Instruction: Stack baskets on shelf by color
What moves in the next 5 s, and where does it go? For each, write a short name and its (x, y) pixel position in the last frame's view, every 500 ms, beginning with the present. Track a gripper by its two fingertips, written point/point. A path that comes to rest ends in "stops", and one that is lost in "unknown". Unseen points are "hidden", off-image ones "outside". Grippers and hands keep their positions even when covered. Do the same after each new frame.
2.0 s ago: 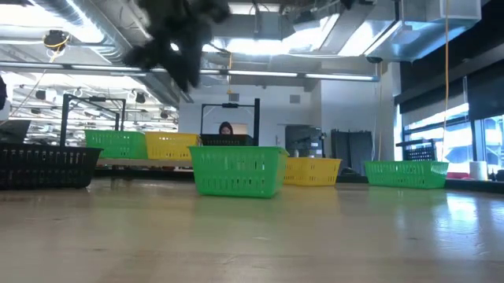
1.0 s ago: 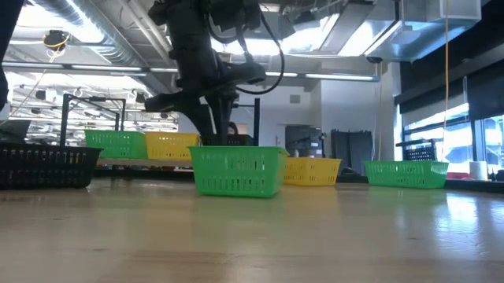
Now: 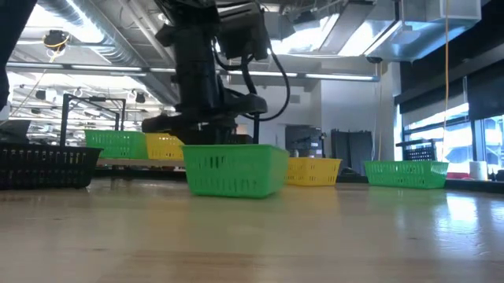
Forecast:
green plastic basket: (235, 171) (198, 124) (160, 78) (131, 90) (131, 106) (127, 117) (116, 129) (116, 129) (116, 129) (117, 137) (117, 141)
robot's left gripper: (208, 175)/(216, 174) (207, 129)/(207, 129) (144, 80)/(144, 80) (117, 81)/(117, 81) (115, 96)/(115, 96) (116, 104)/(116, 104) (112, 103)/(116, 105) (114, 98)/(118, 100) (112, 101)/(112, 101) (109, 106)/(109, 106) (119, 80)/(119, 80)

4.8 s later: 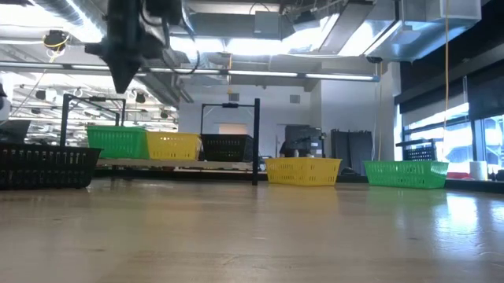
yellow plastic basket: (303, 171) (303, 171) (303, 171) (303, 171) (303, 171) (303, 171) (294, 170) (324, 172) (298, 171) (288, 171) (278, 171)
robot's left gripper: (123, 92)/(123, 92) (100, 59)/(100, 59) (81, 44)/(81, 44) (77, 40)/(77, 40) stops
robot's right gripper: outside outside (333, 43)/(331, 45) (296, 118)/(299, 120) (297, 153)/(301, 154) (294, 154)/(297, 155) (295, 170)/(297, 170) (351, 171)/(351, 171) (353, 175)/(353, 175) (343, 178)/(333, 177) (335, 137)/(319, 137)

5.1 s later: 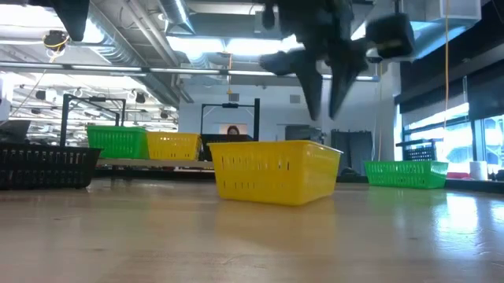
yellow plastic basket: (276, 171) (276, 171) (276, 171) (276, 171) (276, 171) (276, 171) (276, 171) (274, 171) (270, 171) (266, 116) (217, 35)
robot's left gripper: (80, 39)/(80, 39) (90, 43)/(92, 40) (157, 34)/(164, 27) (198, 82)/(205, 76) (238, 128)/(246, 122) (244, 138)/(253, 133) (239, 146)/(247, 142) (239, 168)/(248, 165) (245, 181)/(250, 180) (253, 141)/(253, 141) (209, 60)/(209, 60)
robot's right gripper: (329, 120)/(313, 121) (303, 62)/(289, 63) outside outside outside outside outside outside outside outside outside

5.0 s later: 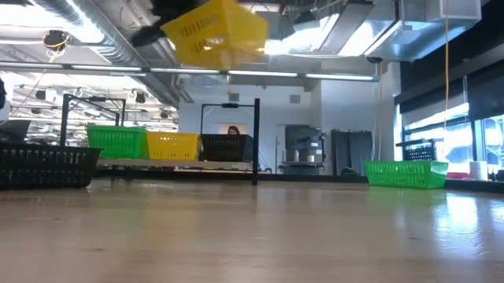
yellow plastic basket: (217, 35) (191, 70) (181, 101) (179, 116) (181, 119) (177, 129) (177, 132) (177, 133) (177, 140) stops
robot's left gripper: (209, 60)/(209, 60) (177, 79)/(177, 79) (163, 103)/(163, 103) (163, 118)/(163, 118) (167, 118)/(167, 118) (165, 123)/(170, 124) (165, 106)/(169, 106) (168, 106)/(168, 106) (163, 116)/(163, 116) (169, 61)/(169, 61) (138, 38)/(138, 38)

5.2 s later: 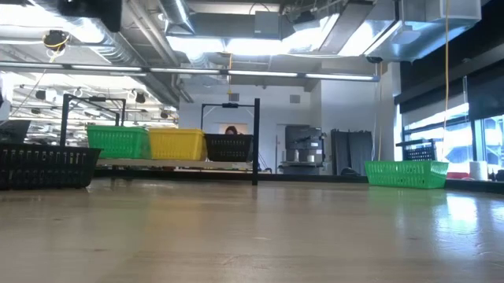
black plastic basket: (44, 167) (44, 167) (44, 167) (44, 167) (44, 167) (44, 167) (44, 167) (44, 167) (44, 167) (58, 162) (106, 155)
robot's left gripper: (119, 30)/(119, 30) (85, 54)/(89, 51) (85, 105)/(89, 105) (75, 125)/(77, 128) (58, 129)/(60, 133) (67, 134)/(69, 138) (65, 136)/(68, 140) (67, 145)/(70, 150) (90, 151)/(92, 154) (104, 158)/(104, 158) (124, 158)/(124, 158)
robot's right gripper: outside outside/(351, 4) outside/(349, 3) outside/(349, 2) outside/(348, 2) outside outside stops

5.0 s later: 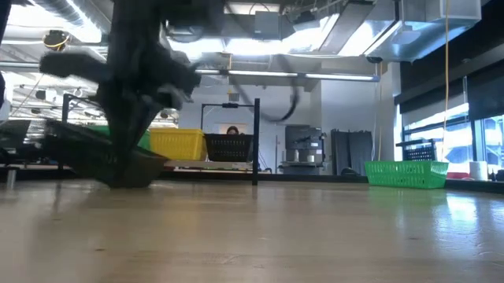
black plastic basket: (106, 155) (170, 139) (190, 147) (191, 155) (191, 162) (191, 169) stops
robot's left gripper: (124, 158)/(124, 158) (175, 112)/(175, 112) (186, 121)/(184, 121) (194, 118)/(187, 118) (188, 101)/(188, 101) (194, 26)/(194, 26) (165, 11)/(165, 10) (143, 5)/(142, 5) (138, 3)/(138, 2) stops
robot's right gripper: outside outside outside outside outside outside (294, 19)/(299, 29) (247, 86)/(257, 93) (231, 134)/(242, 139) (223, 149)/(234, 153) (220, 163)/(228, 166)

